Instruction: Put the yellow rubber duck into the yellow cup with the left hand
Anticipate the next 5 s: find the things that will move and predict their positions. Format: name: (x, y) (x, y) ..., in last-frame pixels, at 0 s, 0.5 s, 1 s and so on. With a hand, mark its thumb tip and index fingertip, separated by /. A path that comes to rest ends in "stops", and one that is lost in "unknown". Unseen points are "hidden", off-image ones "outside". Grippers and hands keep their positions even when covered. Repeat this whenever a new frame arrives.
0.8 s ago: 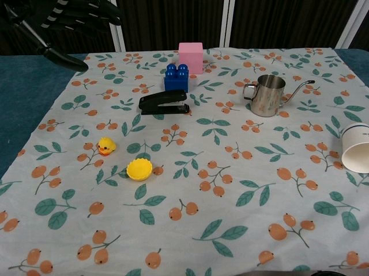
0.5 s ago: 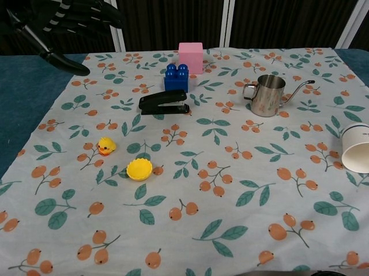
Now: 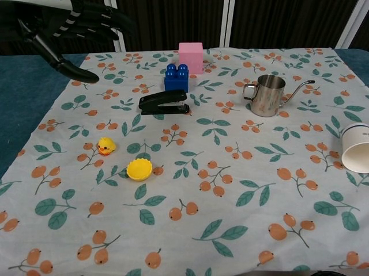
yellow rubber duck: (107, 146) (107, 146) (107, 146) (107, 146) (107, 146) (107, 146) (106, 147) (107, 144) (118, 132) (132, 153) (139, 162)
five-fingered robot hand: (98, 79)/(133, 33) (94, 106)/(132, 60) (84, 134)/(123, 91) (77, 157)/(111, 124) (90, 162)/(116, 137) (96, 157)/(114, 139) (98, 156)/(113, 142) (101, 152)/(113, 139) (112, 141)/(125, 126) (124, 161)/(139, 146) (131, 172)/(150, 157)

